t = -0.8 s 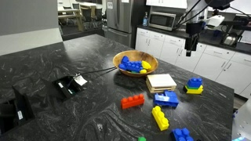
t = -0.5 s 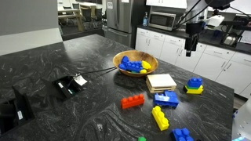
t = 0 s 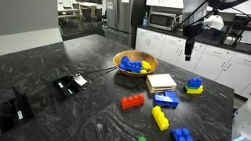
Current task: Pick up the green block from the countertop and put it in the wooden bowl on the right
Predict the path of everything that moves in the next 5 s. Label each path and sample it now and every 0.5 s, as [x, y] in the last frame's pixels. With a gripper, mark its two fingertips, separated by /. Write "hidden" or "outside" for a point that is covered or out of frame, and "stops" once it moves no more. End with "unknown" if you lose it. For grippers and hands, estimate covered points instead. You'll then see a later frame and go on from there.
gripper: [189, 53]/[188, 60] [188, 54]/[187, 62] [186, 55]/[186, 64] [170, 64]/[175, 76] [164, 65]/[172, 76] [161, 69]/[170, 81] [141, 91]/[158, 107] [138, 91]/[155, 107] [128, 109]/[147, 127] [128, 134]/outside [128, 139]/outside

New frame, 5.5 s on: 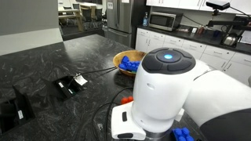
green block: hidden hidden hidden hidden [142, 126] [144, 98] [146, 78] [146, 76] [147, 68] [144, 60] [139, 64]
gripper: [130, 139]/outside outside outside outside [137, 120]/[143, 129] [141, 83]/[144, 89] [144, 76]/[145, 82] [144, 76]/[145, 82] [146, 66]/[145, 71] [144, 58]/[141, 61] [141, 59]/[137, 62]

